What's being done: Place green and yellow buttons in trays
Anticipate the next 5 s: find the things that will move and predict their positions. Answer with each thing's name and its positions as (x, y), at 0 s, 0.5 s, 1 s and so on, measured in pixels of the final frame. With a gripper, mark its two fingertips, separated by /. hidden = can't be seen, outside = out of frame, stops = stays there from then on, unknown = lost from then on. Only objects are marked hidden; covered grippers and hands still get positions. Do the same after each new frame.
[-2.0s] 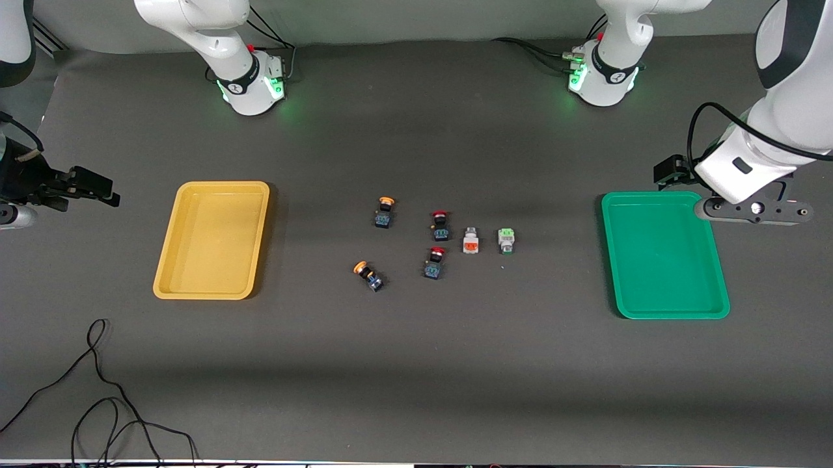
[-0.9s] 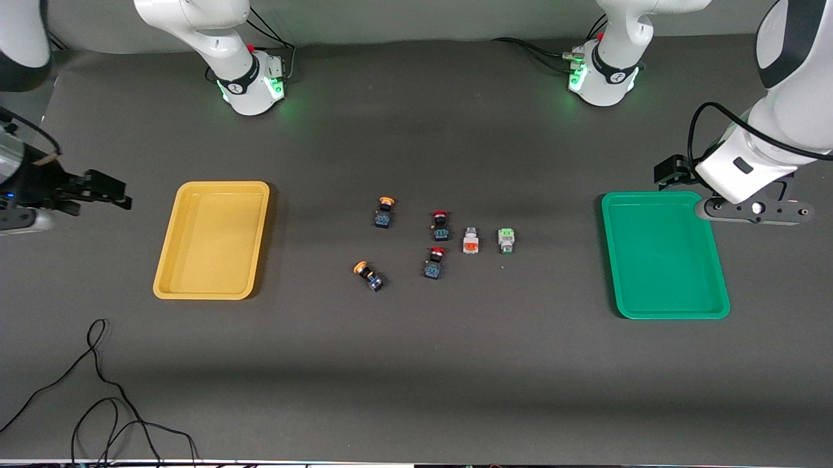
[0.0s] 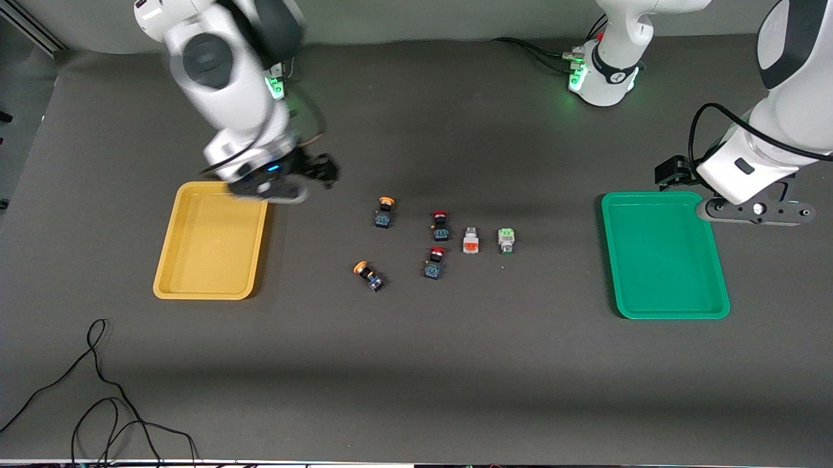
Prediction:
yellow-capped black button: (384, 212) (384, 212) (384, 212) (384, 212) (382, 212) (370, 212) (306, 231) (199, 256) (163, 258) (188, 258) (193, 257)
green and white button: (506, 241) (506, 241) (506, 241) (506, 241) (506, 241) hidden hidden hidden (617, 231) (700, 244) (690, 253)
robot's left gripper: (664, 187)/(719, 189) (662, 188)/(716, 192) (617, 200)/(667, 203) (550, 221)/(593, 220) (514, 229)/(550, 227) (489, 233)/(522, 232) (493, 237)/(515, 236) (507, 239)/(522, 238) (630, 217)/(649, 217) (708, 235)/(726, 238) (680, 249)/(695, 252)
robot's right gripper: (285, 183)/(327, 186) (332, 170)/(372, 172) (348, 197)/(383, 199) (360, 217)/(391, 220) (372, 217)/(389, 218) (364, 222)/(379, 224) (303, 240)/(320, 240) (172, 266)/(189, 262) (164, 259)/(179, 256) (182, 263)/(202, 258) (159, 272)/(192, 261)

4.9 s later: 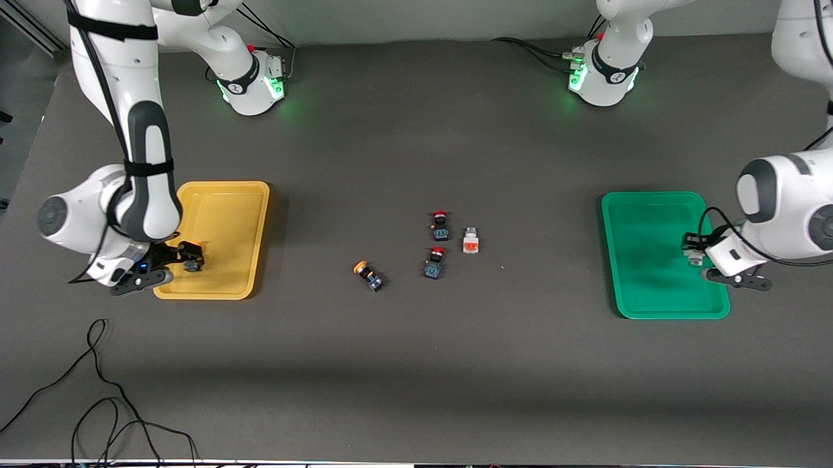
yellow-capped black button: (370, 274) (370, 274) (370, 274) (370, 274) hidden hidden hidden hidden (335, 248) (279, 252) (188, 248)
orange and white button: (470, 241) (470, 241) (470, 241) (470, 241) (470, 241) hidden hidden hidden (526, 234) (592, 221) (666, 236)
robot's left gripper: (685, 246)/(701, 249) (673, 250)/(688, 253) (676, 244)/(712, 251) (625, 228)/(668, 232) (508, 239)/(548, 237) (471, 245)/(505, 243) (454, 246)/(487, 244) (466, 249)/(483, 248) (492, 246)/(508, 244) (607, 225)/(627, 226) (660, 242)/(678, 246)
robot's right gripper: (168, 271)/(200, 261) (145, 278)/(184, 266) (259, 267)/(298, 256) (334, 268)/(370, 250) (350, 272)/(384, 253) (351, 293)/(383, 277) (358, 294)/(383, 281) (365, 291)/(376, 286) (350, 279)/(362, 273) (263, 275)/(278, 272) (178, 267)/(192, 265)

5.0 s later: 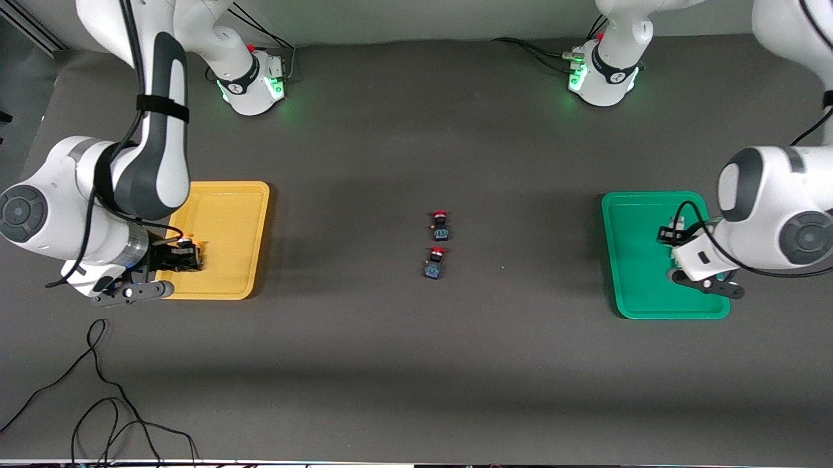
yellow-capped black button: (186, 248) (212, 244) (222, 245) (232, 246) stops
orange and white button: (668, 235) (647, 240) stops
robot's left gripper: (662, 240)/(680, 245) (644, 246)/(659, 250) (635, 247)/(654, 252) (673, 227)/(715, 236) (721, 182)/(777, 188) (698, 189)/(753, 195) (677, 182)/(733, 189) (671, 178)/(725, 184) (670, 178)/(724, 185) (670, 179)/(724, 185) (646, 171)/(698, 180)
robot's right gripper: (179, 267)/(194, 265) (208, 258)/(219, 257) (225, 257)/(237, 256) (207, 264)/(240, 259) (187, 258)/(224, 250) (167, 235)/(212, 226) (157, 224)/(206, 216) (125, 220)/(174, 212) (91, 216)/(137, 208) (73, 204)/(121, 196) (69, 203)/(118, 196)

